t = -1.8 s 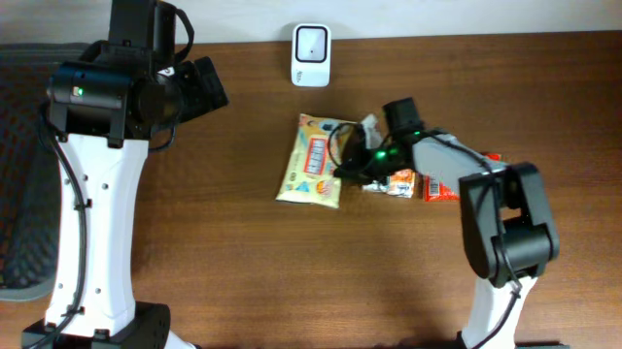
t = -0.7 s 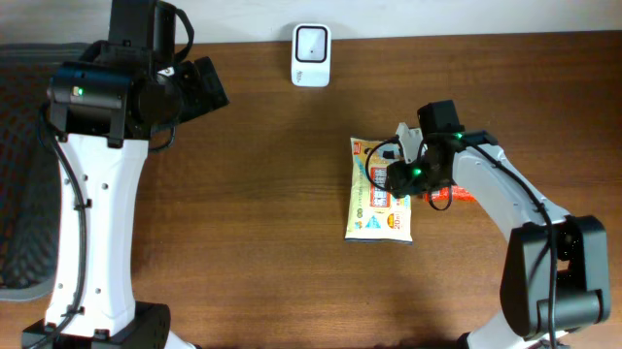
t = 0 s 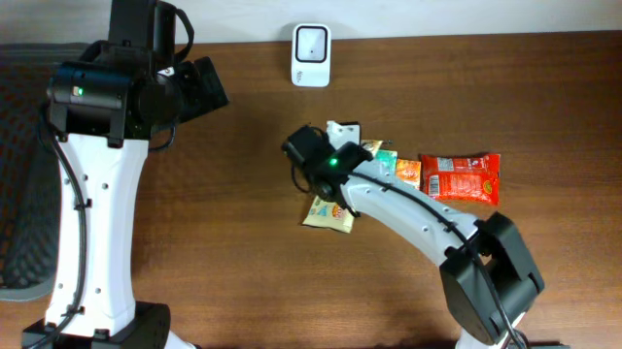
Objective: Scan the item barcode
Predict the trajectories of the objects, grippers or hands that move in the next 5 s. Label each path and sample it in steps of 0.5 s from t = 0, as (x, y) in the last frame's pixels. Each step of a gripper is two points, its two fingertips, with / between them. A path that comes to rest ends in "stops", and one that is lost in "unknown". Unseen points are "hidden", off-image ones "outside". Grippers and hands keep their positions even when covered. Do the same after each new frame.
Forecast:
pale yellow snack bag: (342, 184) (341, 189) (340, 194) (339, 193) (343, 157) (309, 158) (311, 155) (315, 155) (240, 110) (260, 133) (286, 162)
robot's left gripper: (156, 114)/(212, 89) (157, 109)/(212, 84) (319, 178)/(364, 190) (334, 174)/(363, 189) (361, 147)/(361, 147) (268, 131)/(306, 123) (266, 148)/(307, 139) (288, 168)/(319, 166) (228, 125)/(228, 125) (260, 160)/(280, 171) (269, 129)/(269, 129)
robot's right gripper: (354, 173)/(354, 173) (499, 133)/(539, 162) (526, 138)/(564, 172) stops

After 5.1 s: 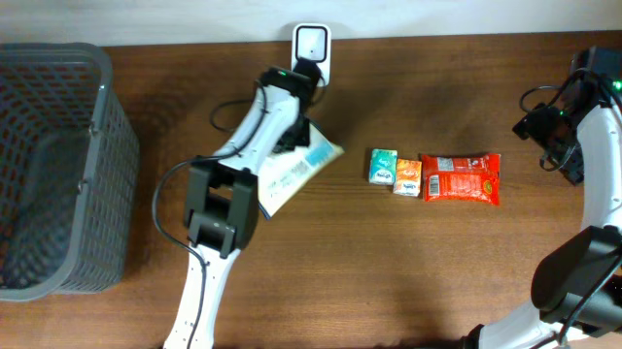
pale yellow snack bag: (292, 168) (305, 188) (307, 186) (306, 190) (299, 189) stops
red snack packet: (461, 178) (461, 178) (461, 178) (461, 178) (461, 178) (461, 178) (461, 178) (461, 178) (459, 178) (455, 172) (493, 207)
robot's left gripper: (280, 147)/(280, 147) (296, 141)/(319, 147) (306, 167)/(306, 167) (321, 163)/(322, 164) (267, 185)/(270, 185) (361, 150)/(404, 168) (270, 141)/(314, 146) (235, 139)/(279, 139) stops
robot's right gripper: (526, 138)/(564, 172) (526, 138)/(564, 172) (526, 138)/(564, 172) (526, 138)/(564, 171) (526, 138)/(564, 172) (526, 138)/(564, 172) (526, 137)/(564, 171) (469, 164)/(504, 194) (461, 172)/(484, 205) (453, 179)/(454, 179) (513, 202)/(514, 202)

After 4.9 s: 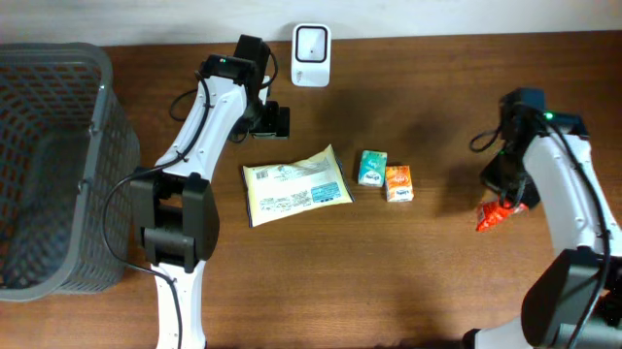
red snack packet: (500, 207) (466, 207) (453, 207) (444, 200) (428, 151) (449, 166) (453, 172) (438, 149) (366, 53) (336, 26) (465, 94)
robot's right gripper: (512, 197)/(512, 198) (479, 205)/(483, 206) (421, 175)/(468, 179) (445, 195)/(455, 200) (429, 128)/(429, 129) (472, 186)/(478, 198) (445, 164)/(478, 177) (448, 165)/(449, 165) (363, 26)/(363, 26) (321, 41)/(322, 42) (518, 90)/(518, 90)

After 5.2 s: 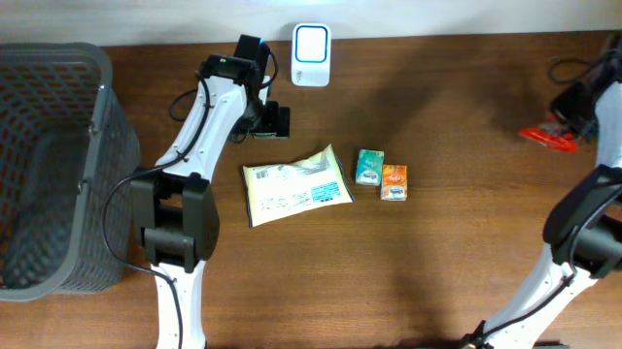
red snack packet: (551, 135) (593, 155) (596, 155) (599, 155) (599, 155) (599, 155) (596, 155) (596, 155) (596, 156) (604, 158) (609, 159)
orange tissue pack: (394, 182) (394, 182) (393, 182) (389, 180) (377, 180) (365, 151) hidden hidden (594, 123) (582, 152) (575, 172)
teal tissue pack: (369, 167) (369, 167) (369, 167) (366, 166) (359, 165) (357, 166) (359, 165) (359, 165) (359, 165) (359, 165) (358, 158)
robot's right gripper: (568, 123)/(569, 125) (496, 114)/(524, 140) (386, 189)/(412, 188) (404, 173)/(422, 178) (388, 183)/(389, 183) (372, 149)/(372, 149) (330, 16)/(330, 16) (320, 44)/(321, 44) (533, 53)/(534, 53) (576, 153)/(578, 155) (505, 82)/(543, 110)

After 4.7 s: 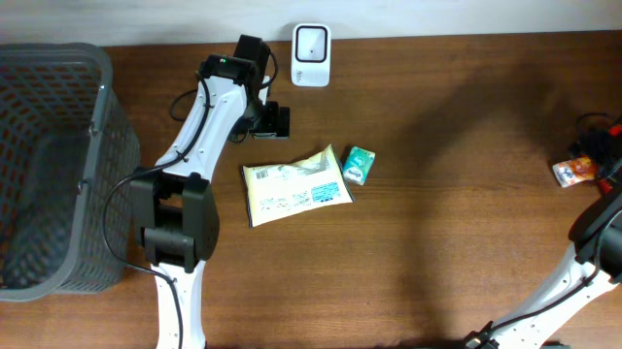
teal tissue pack: (359, 165) (358, 153) (357, 141) (358, 100) (358, 40) (365, 15) (391, 21) (564, 126) (555, 140) stops
robot's left gripper: (239, 137)/(282, 136) (239, 137)/(282, 136) (239, 137)/(282, 136) (239, 137)/(282, 136) (239, 137)/(282, 136) (239, 137)/(282, 136) (240, 138)/(284, 136) (240, 137)/(284, 136) (240, 138)/(284, 136) (240, 138)/(284, 137) (209, 140)/(252, 130)
robot's right gripper: (577, 159)/(613, 188) (397, 119)/(431, 134) (366, 168)/(366, 168) (366, 129)/(366, 129) (363, 37)/(363, 37) (324, 43)/(324, 43) (407, 42)/(407, 42) (593, 131)/(593, 131) (595, 144)/(618, 165) (408, 121)/(447, 131) (327, 178)/(357, 174)

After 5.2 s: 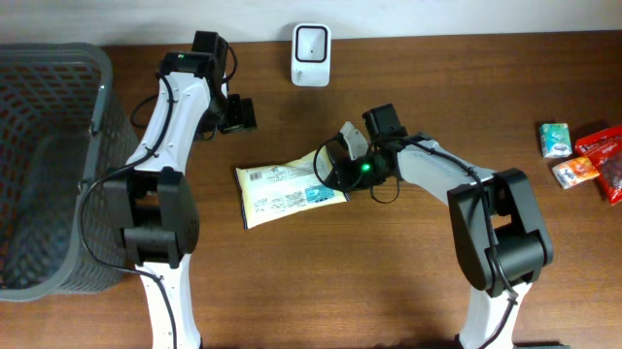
pale yellow snack bag: (291, 188) (414, 152) (449, 182) (449, 193) (468, 181) (399, 185) (390, 168) (408, 145) (408, 136) (443, 133) (409, 166)
robot's left gripper: (205, 139)/(248, 129) (204, 137)/(247, 128) (204, 137)/(247, 128) (204, 137)/(247, 128) (204, 137)/(247, 128) (204, 137)/(247, 128) (204, 137)/(247, 128) (204, 137)/(247, 128) (204, 137)/(247, 128) (204, 137)/(247, 128) (231, 145)/(271, 131)
robot's right gripper: (328, 184)/(337, 183) (405, 127)/(405, 127) (501, 128)/(501, 128) (493, 171)/(529, 192) (478, 181)/(478, 181) (460, 158)/(460, 158) (462, 138)/(462, 138) (398, 140)/(398, 140) (502, 106)/(502, 106) (394, 113)/(394, 113) (404, 116)/(404, 116)

